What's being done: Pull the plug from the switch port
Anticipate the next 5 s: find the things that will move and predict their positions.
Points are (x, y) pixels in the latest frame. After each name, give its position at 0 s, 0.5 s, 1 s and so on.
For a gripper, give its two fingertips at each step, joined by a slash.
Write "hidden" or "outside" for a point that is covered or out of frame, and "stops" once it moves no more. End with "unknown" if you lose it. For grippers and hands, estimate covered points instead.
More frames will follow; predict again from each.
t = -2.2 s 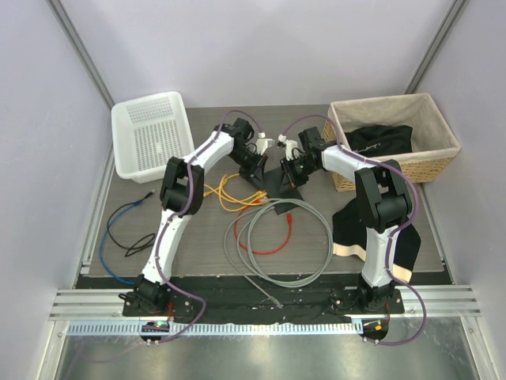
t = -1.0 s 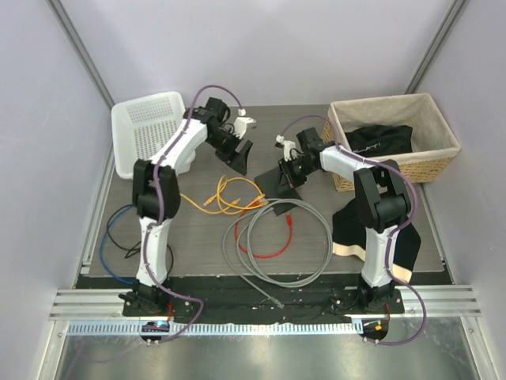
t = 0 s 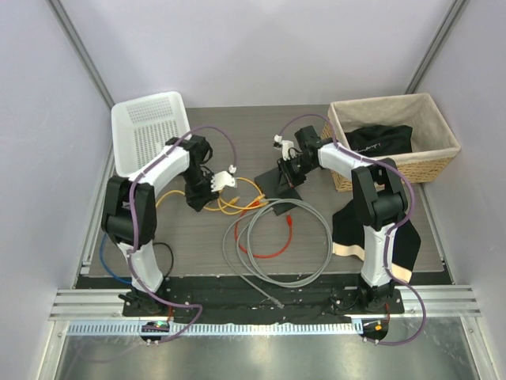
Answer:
yellow ethernet cable: (187, 207) (143, 224) (136, 221) (134, 216) (134, 216) (134, 216) (132, 220) stops
long coiled grey cable: (285, 243) (285, 243) (285, 243) (285, 243) (287, 241) (293, 236) (299, 234) stops
thin black cable: (137, 235) (131, 239) (129, 241) stops
robot's left gripper: (199, 204)/(199, 211) (145, 228)/(145, 228) (184, 176)/(193, 190) (238, 178)/(250, 184) (244, 174)/(256, 179) (242, 165)/(254, 170) (246, 170)/(256, 174) (248, 190)/(257, 190) (255, 197)/(263, 195) (261, 197)/(265, 195) (264, 196)/(264, 196)
robot's right gripper: (278, 193)/(278, 193) (278, 193)/(278, 193) (274, 193)/(279, 191) (291, 190)/(297, 187) (282, 210)/(288, 200) (317, 217)/(320, 211) (326, 201)/(332, 195) (289, 182)/(292, 180) (286, 189)/(289, 188) stops

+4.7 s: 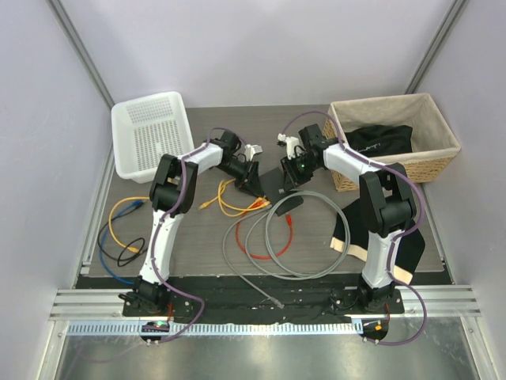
yellow ethernet cable: (232, 199) (234, 199) (234, 199) (235, 199) (235, 200) (234, 200) (230, 198) (229, 197) (220, 196) (216, 194) (212, 200)
yellow ethernet cable: (242, 194) (244, 195) (244, 195) (244, 195) (244, 194) (244, 194) (244, 194) (241, 192) (231, 186) stops
red ethernet cable: (264, 232) (266, 233) (266, 233) (266, 233) (269, 233) (270, 233) (270, 233) (266, 231) (257, 227) (251, 225) (249, 225)
long coiled grey cable: (299, 235) (300, 235) (300, 235) (299, 235) (299, 235) (299, 235) (299, 235) (295, 235) (285, 236) (273, 238) (270, 239)
short grey cable: (246, 255) (247, 255) (247, 255) (247, 255) (247, 255) (247, 255) (247, 255) (244, 252) (234, 245) (226, 245) (224, 245)
robot's left gripper: (262, 197)/(265, 196) (265, 196)/(265, 196) (264, 196)/(264, 196) (259, 196)/(259, 196) (257, 197)/(262, 195) (260, 198)/(265, 197) (233, 198)/(239, 203) (237, 201)/(240, 211) (227, 203)/(227, 203) (207, 185)/(212, 197) (205, 202)/(209, 213)

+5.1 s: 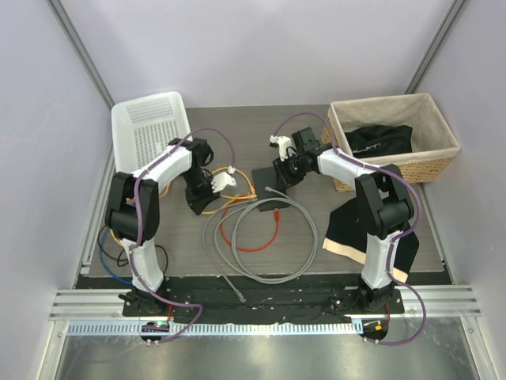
yellow ethernet cable: (134, 216) (130, 222) (129, 222) (125, 221) stops
yellow ethernet cable: (210, 202) (183, 199) (164, 204) (148, 218) (151, 217) (152, 214) (153, 215) (153, 215) (149, 214) (145, 214) (144, 215)
yellow ethernet cable: (229, 184) (221, 185) (217, 182) (225, 178) (230, 178) stops
red ethernet cable: (249, 225) (249, 225) (249, 225) (249, 225) (249, 225) (249, 225) (247, 225) (211, 228) (196, 230) (188, 230) (188, 230)
robot's left gripper: (198, 210)/(199, 215) (155, 209)/(155, 210) (139, 213)/(143, 219) (136, 203)/(147, 213) (220, 199)/(228, 205) (227, 199)/(233, 201) (232, 203)/(237, 205) (201, 207)/(201, 207) (186, 167)/(197, 177) (243, 183)/(251, 186) (250, 197)/(257, 197)
robot's right gripper: (279, 188)/(283, 185) (279, 188)/(283, 185) (279, 188)/(283, 185) (279, 188)/(283, 185) (283, 191)/(288, 188) (287, 196)/(291, 193) stops

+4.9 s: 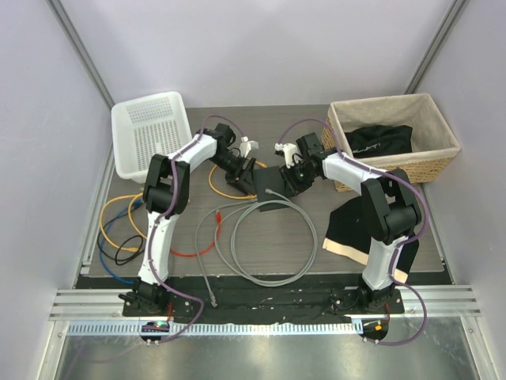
robot's left gripper: (248, 193)/(256, 194) (252, 199)/(258, 199) (252, 200)/(258, 198) (256, 201)/(259, 201) (256, 200)/(263, 196) (259, 201)/(264, 199) (260, 201)/(265, 201) stops

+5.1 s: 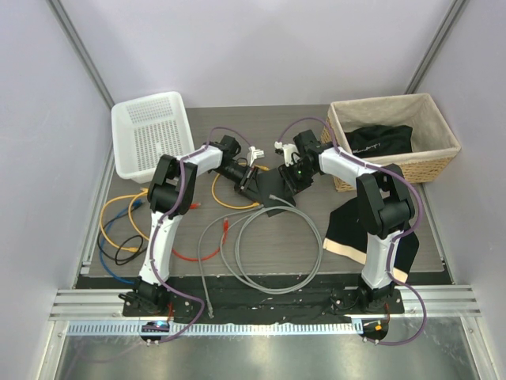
yellow ethernet cable: (236, 186) (236, 186) (236, 186) (234, 187) (230, 189) (215, 187) (178, 185) (140, 200) (134, 200) stops
robot's left gripper: (261, 203)/(263, 203) (261, 203)/(263, 203) (261, 203)/(262, 203) (259, 206)/(260, 205) (257, 206)/(257, 206) (245, 188)/(245, 188) (195, 188)/(195, 189) (164, 191)/(171, 197) (226, 187)/(228, 188) (248, 199)/(249, 199) (251, 192)/(257, 193)

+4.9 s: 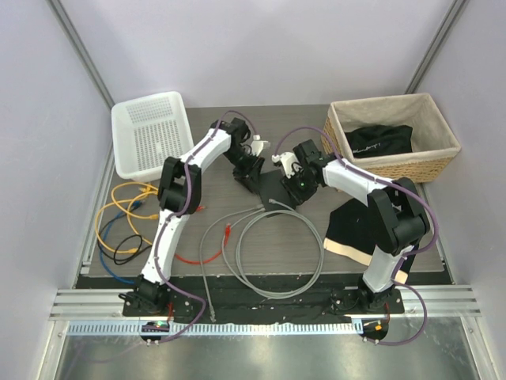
robot's left gripper: (253, 191)/(258, 192) (246, 198)/(254, 197) (247, 200)/(256, 199) (244, 172)/(255, 173) (256, 197)/(266, 196) (254, 202)/(263, 202) (258, 207)/(266, 208) stops
robot's right gripper: (293, 204)/(298, 199) (285, 197)/(289, 193) (281, 199)/(285, 195) stops

